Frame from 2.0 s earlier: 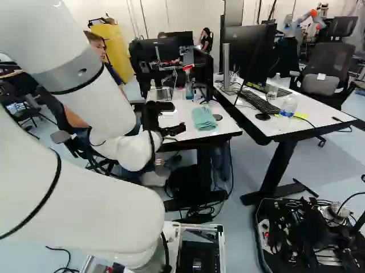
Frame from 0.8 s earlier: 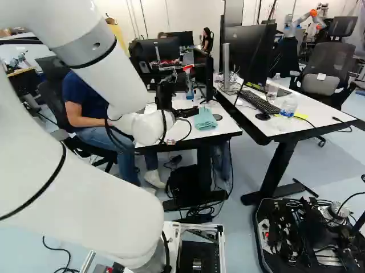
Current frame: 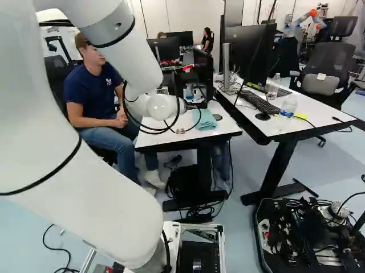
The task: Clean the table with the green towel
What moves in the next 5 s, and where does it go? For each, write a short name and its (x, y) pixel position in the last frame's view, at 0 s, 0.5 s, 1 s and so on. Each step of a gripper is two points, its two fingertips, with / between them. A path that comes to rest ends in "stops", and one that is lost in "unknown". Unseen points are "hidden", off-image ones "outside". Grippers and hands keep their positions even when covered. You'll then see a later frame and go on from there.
robot's right gripper: (181, 107)/(204, 107) (186, 107)/(209, 105) (192, 108)/(215, 107) (196, 110)/(219, 108) (195, 109)/(219, 108) (196, 110)/(218, 108) (196, 115)/(218, 113) (197, 118)/(217, 117) (205, 119)/(210, 119) (207, 116)/(208, 116) (207, 111)/(208, 111)

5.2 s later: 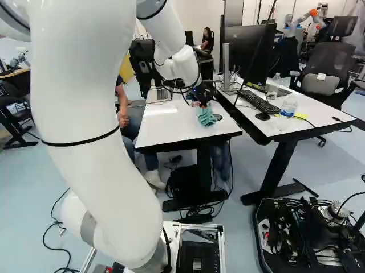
green towel: (206, 115) (197, 110) (189, 108) (183, 106) (179, 102) (177, 102) (178, 106) (178, 108) stops
robot's right gripper: (206, 109)/(207, 108) (198, 103)/(199, 103) (189, 102)/(190, 101) (183, 99)/(184, 99) (179, 96)/(180, 96) (178, 96)/(178, 96) (179, 99)/(179, 99) (179, 103)/(180, 103) (180, 105)/(180, 105) stops

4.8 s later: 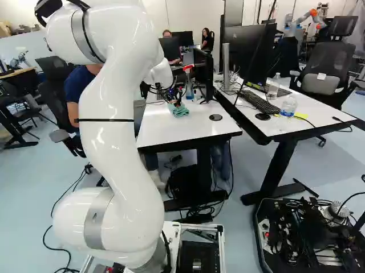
green towel: (179, 109) (178, 108) (174, 108) (167, 109) (162, 110) (161, 111) (160, 111) (161, 112) (163, 112) (167, 110) (172, 108)
robot's right gripper: (180, 107)/(181, 107) (179, 106)/(179, 106) (172, 106)/(173, 106) (164, 108)/(165, 108) (157, 110)/(157, 110) (156, 111)/(156, 111) (157, 113)/(157, 113) (159, 112)/(160, 112) (163, 111)/(164, 111) (170, 109)/(171, 108) (177, 106)/(177, 106)

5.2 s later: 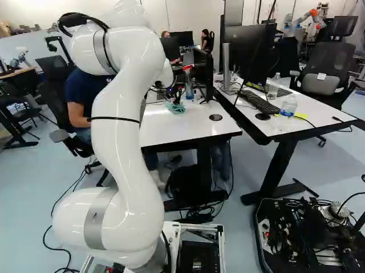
green towel: (175, 107) (175, 105) (171, 106) (166, 108) (161, 112) (157, 114) (155, 115) (153, 115) (147, 114) (142, 111) (143, 111)
robot's right gripper: (179, 105)/(180, 105) (178, 104)/(179, 104) (172, 105)/(172, 105) (166, 108)/(167, 108) (161, 111)/(162, 111) (155, 114)/(156, 114) (154, 114)/(154, 114) (152, 110)/(153, 110) (146, 107)/(147, 107) (144, 102)/(144, 102) (144, 102)/(145, 102)

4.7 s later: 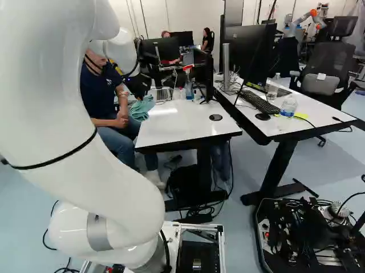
green towel: (141, 109) (144, 112) (147, 112) (151, 113) (157, 108) (162, 104) (168, 101) (172, 99) (174, 99) (174, 103) (175, 107)
robot's right gripper: (144, 101)/(144, 101) (146, 103)/(146, 104) (151, 105)/(151, 106) (152, 105)/(153, 105) (158, 101)/(159, 101) (164, 97)/(165, 97) (169, 94)/(170, 94) (174, 92)/(174, 92) (175, 93)/(175, 93) (176, 97)/(176, 97) (176, 101)/(177, 102)

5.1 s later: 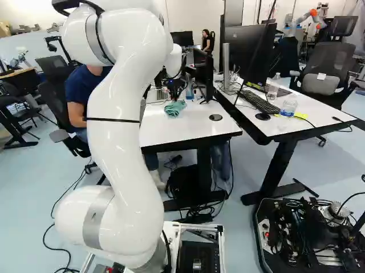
green towel: (175, 108) (175, 109) (176, 108) (176, 106) (175, 105) (171, 109) (167, 112) (164, 115) (161, 117) stops
robot's right gripper: (177, 102)/(177, 103) (177, 107)/(178, 107) (177, 107)/(178, 107) (178, 104)/(179, 105) (175, 104)/(176, 104) (171, 107)/(172, 107) (168, 110)/(168, 111) (163, 114)/(164, 114) (160, 117)/(160, 117) (159, 115)/(160, 115) (161, 110)/(161, 110)

